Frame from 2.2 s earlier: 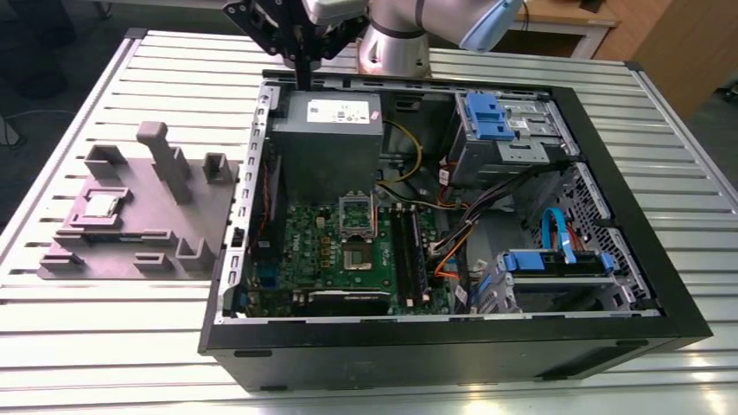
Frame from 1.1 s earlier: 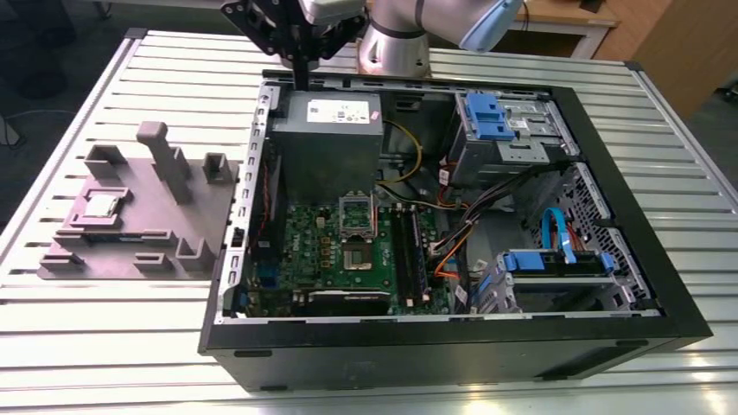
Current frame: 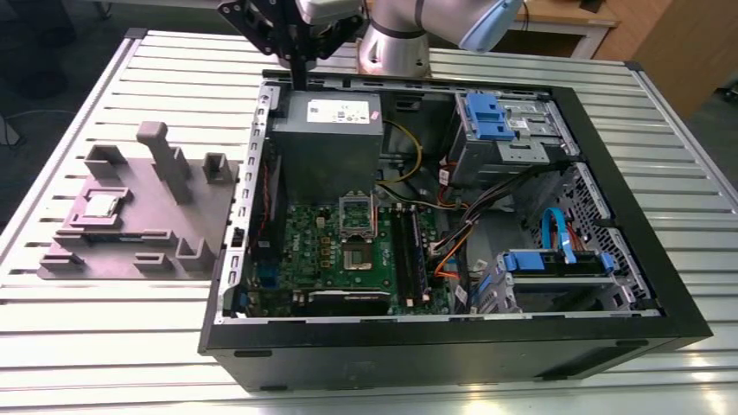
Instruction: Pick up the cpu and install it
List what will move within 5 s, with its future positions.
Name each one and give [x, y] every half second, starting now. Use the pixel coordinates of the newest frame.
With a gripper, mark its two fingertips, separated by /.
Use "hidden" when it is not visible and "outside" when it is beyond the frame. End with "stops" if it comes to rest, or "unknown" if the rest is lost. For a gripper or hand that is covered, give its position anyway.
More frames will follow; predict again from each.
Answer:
gripper: [303, 89]/[303, 89] [302, 89]/[302, 89] [301, 89]/[301, 89] [300, 89]/[299, 89] [299, 89]/[299, 89] [298, 89]/[297, 89] [296, 89]/[296, 89] [293, 89]/[293, 89] [287, 89]/[287, 89] stops

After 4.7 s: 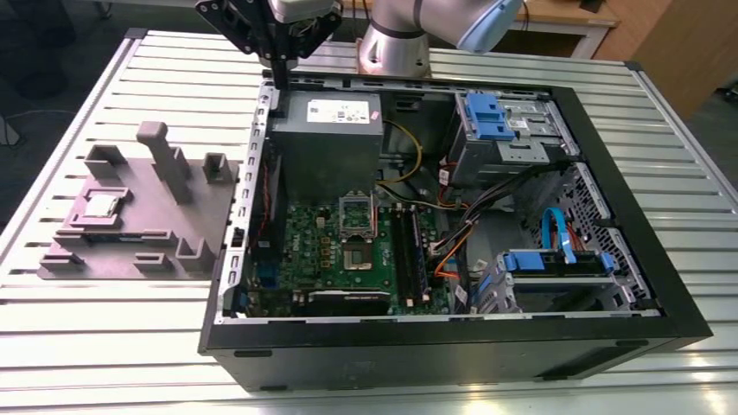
gripper: [285, 89]/[285, 89] [281, 89]/[281, 89] [279, 89]/[278, 89] [277, 89]/[277, 89] [275, 89]/[275, 89] [274, 89]/[274, 89] [273, 89]/[272, 89] [272, 89]/[271, 89] [267, 88]/[267, 88] [266, 88]/[265, 88] [247, 88]/[247, 88]

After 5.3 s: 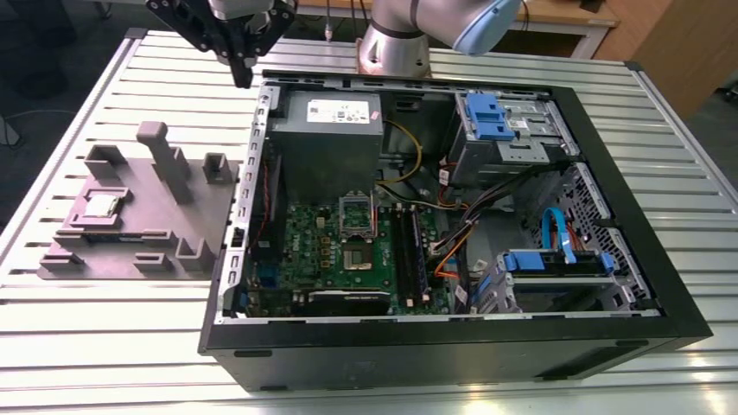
gripper: [246, 88]/[246, 88] [245, 88]/[245, 88] [244, 88]/[244, 88] [242, 88]/[242, 88] [238, 88]/[238, 88] [236, 88]/[236, 88] stops

